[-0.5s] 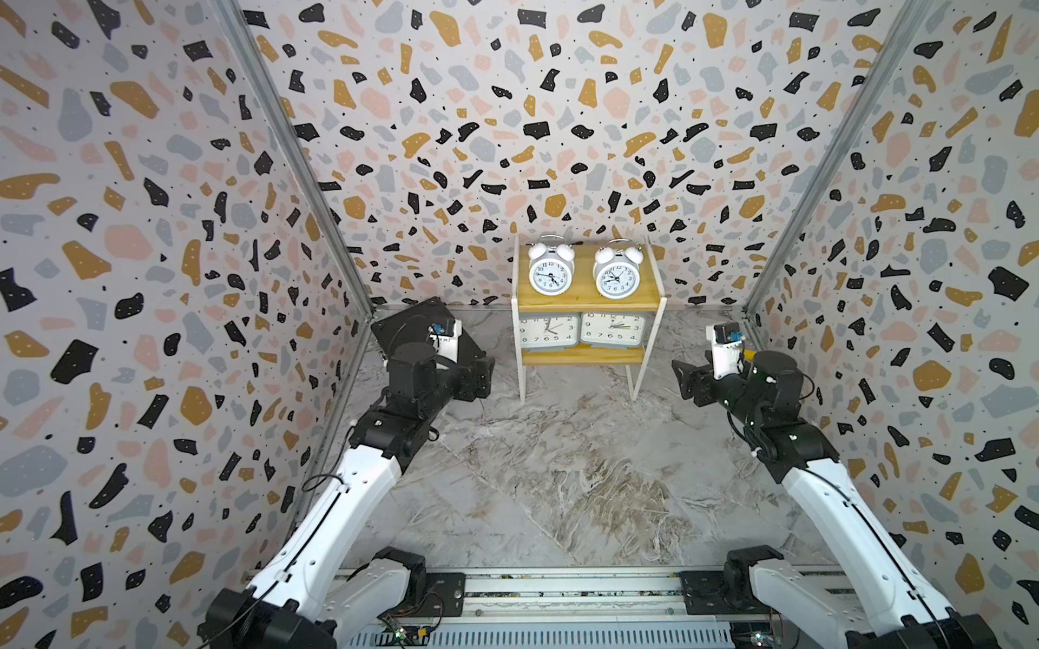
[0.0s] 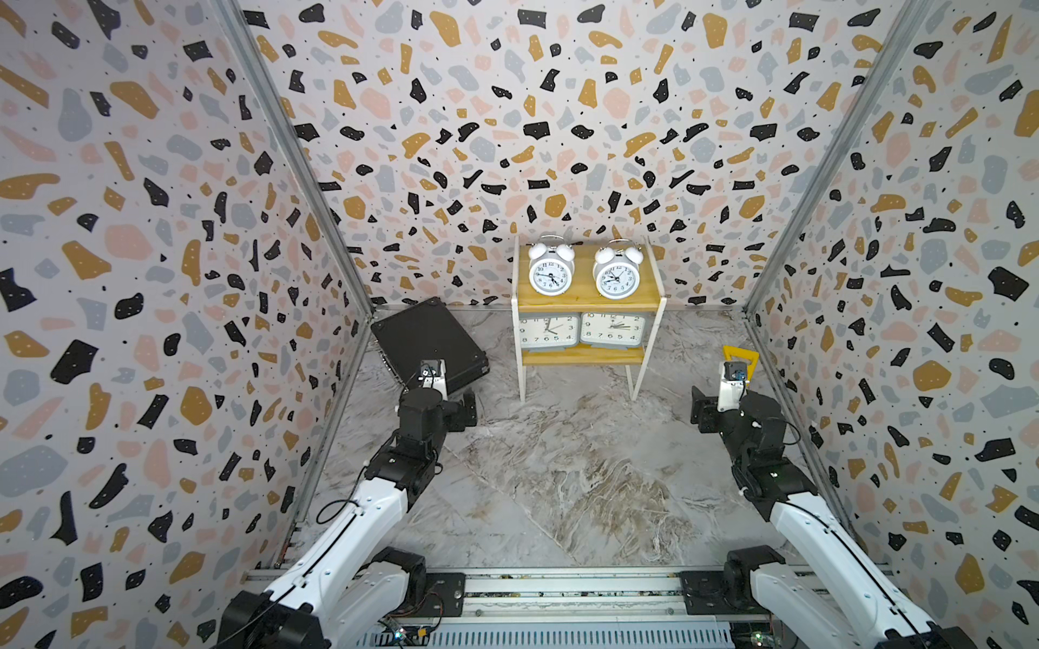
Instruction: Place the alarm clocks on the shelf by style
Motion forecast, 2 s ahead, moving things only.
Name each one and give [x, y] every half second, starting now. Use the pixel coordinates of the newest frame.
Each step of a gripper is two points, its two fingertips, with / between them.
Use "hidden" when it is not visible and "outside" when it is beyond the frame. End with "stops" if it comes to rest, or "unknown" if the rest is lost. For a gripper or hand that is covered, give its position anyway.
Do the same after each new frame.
robot's left gripper: [425, 389]/[469, 388] [418, 397]/[462, 398] [426, 401]/[467, 407] [419, 404]/[459, 408] [415, 402]/[455, 402]
robot's right gripper: [695, 388]/[731, 387] [703, 410]/[740, 412] [693, 414]/[728, 414] [689, 412]/[723, 411] [685, 401]/[722, 400]

